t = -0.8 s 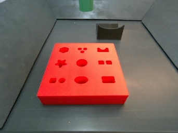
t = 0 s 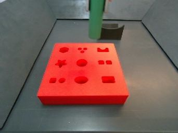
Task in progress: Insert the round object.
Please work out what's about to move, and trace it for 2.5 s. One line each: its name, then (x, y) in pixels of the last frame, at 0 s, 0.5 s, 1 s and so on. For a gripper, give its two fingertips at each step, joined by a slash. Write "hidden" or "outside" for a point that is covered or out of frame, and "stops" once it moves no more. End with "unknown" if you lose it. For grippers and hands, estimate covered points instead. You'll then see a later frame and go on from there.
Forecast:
green cylinder peg: (96, 16) (102, 27) (98, 36) (89, 44) (83, 48) (81, 51)
robot gripper: (88, 11)/(105, 12) (94, 24)/(111, 25) (91, 33)/(107, 35) (82, 41)/(97, 42) (76, 46)/(90, 46) (74, 49)/(88, 50)

